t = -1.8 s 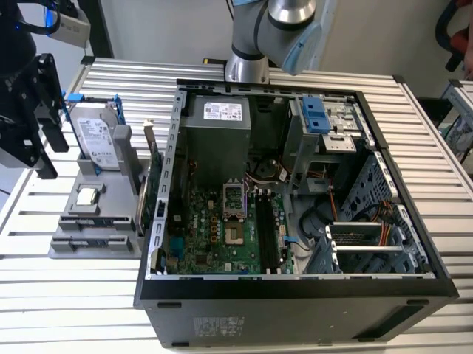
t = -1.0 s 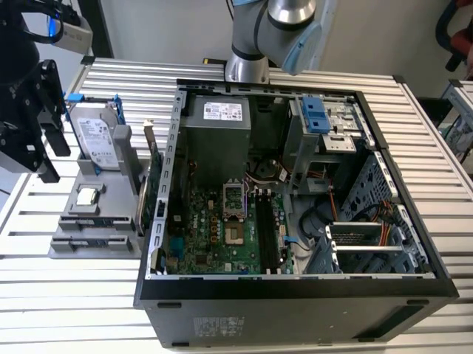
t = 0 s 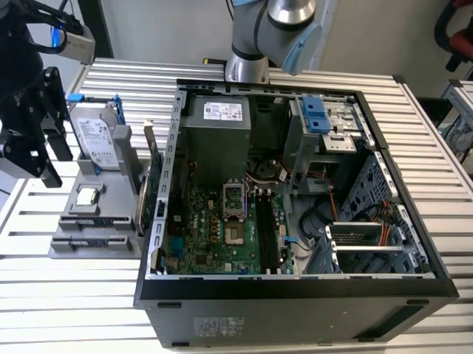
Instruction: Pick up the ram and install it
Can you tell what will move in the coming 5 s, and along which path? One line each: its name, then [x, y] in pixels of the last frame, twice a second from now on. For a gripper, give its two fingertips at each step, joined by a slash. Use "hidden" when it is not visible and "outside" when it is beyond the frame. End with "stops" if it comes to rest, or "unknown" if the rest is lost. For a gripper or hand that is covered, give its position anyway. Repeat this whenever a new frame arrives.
gripper: outside outside outside outside outside outside/[0, 269] outside/[2, 271] outside/[2, 271] outside/[3, 272] outside/[5, 272] outside/[7, 274]

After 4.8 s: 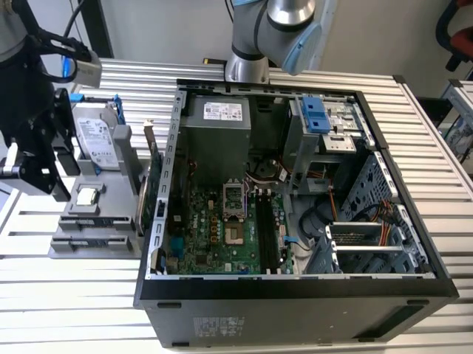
gripper: outside/[7, 273] outside/[8, 274] outside/[9, 275] outside/[12, 277] outside/[14, 278] outside/[11, 280] outside/[13, 283] [0, 229]/[16, 285] [4, 234]/[19, 290] [7, 240]/[23, 296] [10, 243]/[26, 298]

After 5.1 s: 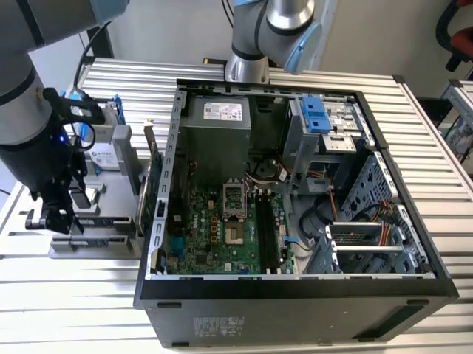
gripper: [10, 243]/[26, 299] [13, 246]/[29, 301] [14, 249]/[30, 303] [15, 251]/[30, 305] [17, 254]/[33, 307] [19, 257]/[35, 309] [21, 259]/[37, 311] [23, 261]/[38, 313] [23, 262]/[39, 313] [23, 262]/[39, 313] [33, 289]/[33, 289]

